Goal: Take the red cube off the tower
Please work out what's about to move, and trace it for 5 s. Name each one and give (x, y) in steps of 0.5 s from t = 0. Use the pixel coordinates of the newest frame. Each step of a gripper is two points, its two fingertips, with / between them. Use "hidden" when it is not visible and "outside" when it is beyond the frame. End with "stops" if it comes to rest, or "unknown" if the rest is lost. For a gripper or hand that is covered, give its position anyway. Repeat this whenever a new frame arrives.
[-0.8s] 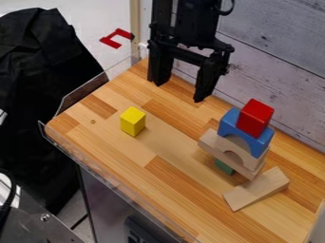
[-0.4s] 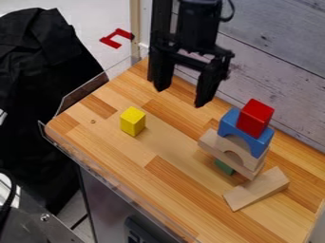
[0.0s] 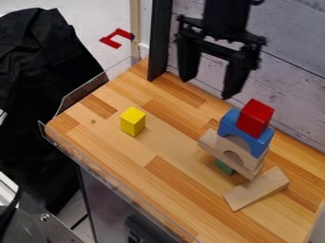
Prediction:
red cube: (255, 118) (255, 118) (255, 118) (254, 118) (252, 116) (237, 101) (199, 86) (166, 101) (152, 128) (150, 140) (153, 140)
black robot gripper: (187, 80)/(227, 97) (203, 91)/(242, 112) (218, 102)/(258, 127) (224, 111)/(262, 134) (228, 112)/(259, 132) (216, 101)/(244, 116) (179, 88)/(207, 99) (147, 102)/(173, 113) (133, 128)/(157, 138) (131, 143)/(153, 151) (134, 143)/(156, 151)

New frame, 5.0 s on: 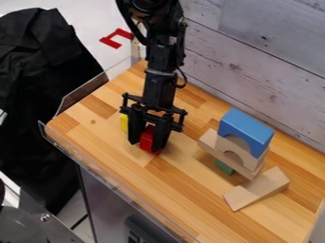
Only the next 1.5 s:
red cube: (153, 140) (154, 139) (156, 137) (159, 136)
black robot gripper: (134, 143)/(156, 151) (135, 137)/(158, 146) (135, 115)/(165, 126) (135, 92)/(172, 106)

